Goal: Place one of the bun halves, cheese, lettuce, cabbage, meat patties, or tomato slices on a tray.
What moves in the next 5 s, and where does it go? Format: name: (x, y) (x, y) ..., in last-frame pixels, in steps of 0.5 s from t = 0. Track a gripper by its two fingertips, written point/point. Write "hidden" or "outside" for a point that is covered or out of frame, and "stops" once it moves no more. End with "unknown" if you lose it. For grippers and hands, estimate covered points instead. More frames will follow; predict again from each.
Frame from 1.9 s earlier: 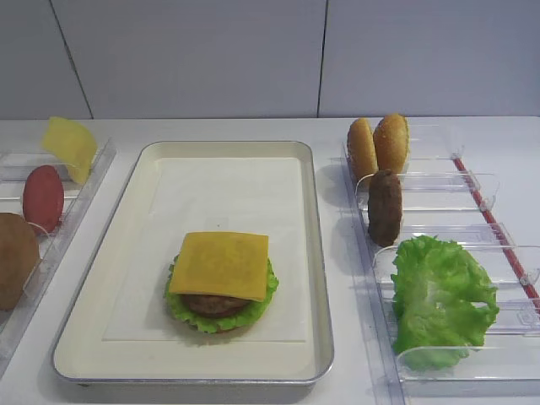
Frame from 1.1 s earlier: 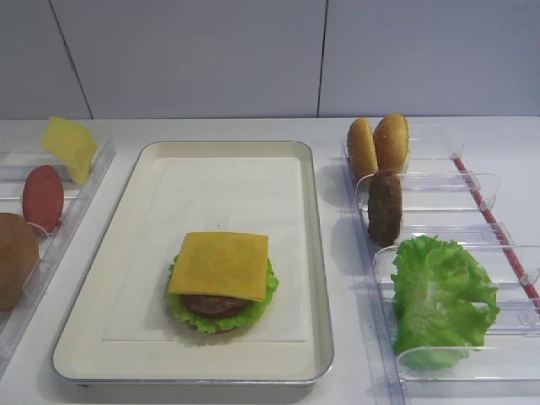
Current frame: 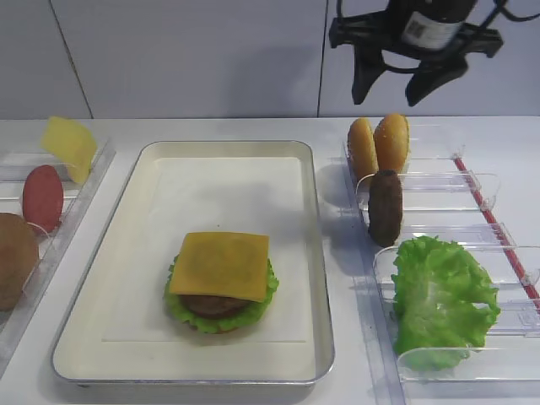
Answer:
sesame top bun half: (362, 152) (362, 152) (362, 152) (358, 129) (351, 90) (306, 120) (252, 158) (232, 193) (218, 228) (218, 242) (220, 238)
robot's right gripper: (364, 97)/(408, 98) (345, 123)/(384, 122) (340, 138)/(377, 137) (352, 140)/(370, 139) (340, 75)/(359, 75) (294, 49)/(313, 54) (253, 117)/(270, 129) (239, 159)/(252, 175) (227, 191)/(240, 206) (223, 214)/(235, 227) (225, 208)/(238, 221)

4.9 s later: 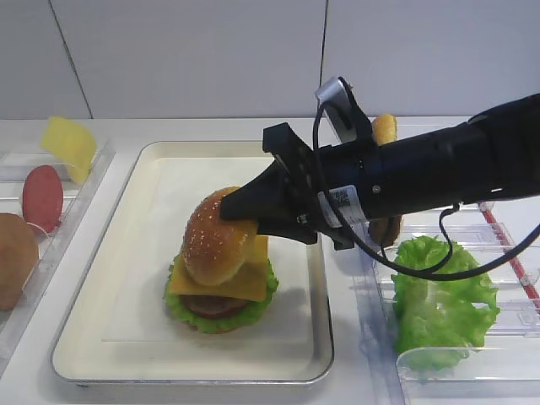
sesame top bun half: (220, 236) (218, 244) (219, 245) (227, 249) (237, 254) (238, 256) (235, 258) (229, 254) (227, 254) stops
robot's right gripper: (225, 208)/(238, 221) (224, 216)/(236, 230) (228, 219)/(240, 231) (235, 222)/(253, 238) (236, 228)/(265, 250) (238, 227)/(268, 251) (235, 226)/(265, 253) (228, 228)/(259, 255) (227, 221)/(258, 246) (220, 227)/(253, 252) (223, 234)/(257, 257)

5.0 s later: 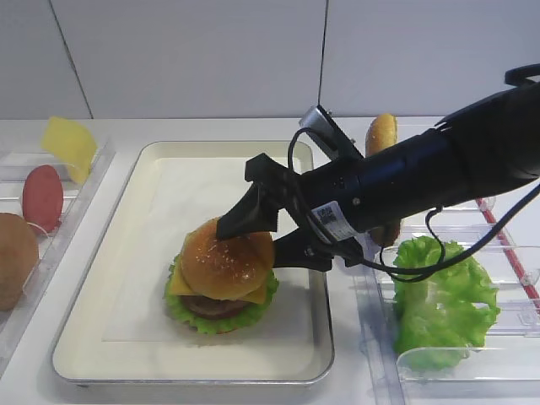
robot's right gripper: (224, 234)/(257, 258) (219, 222)/(253, 245) (224, 235)/(260, 255) (226, 230)/(263, 249) (237, 218)/(276, 231) (267, 164)/(312, 170) (349, 97)/(398, 93) (521, 75)/outside outside outside outside

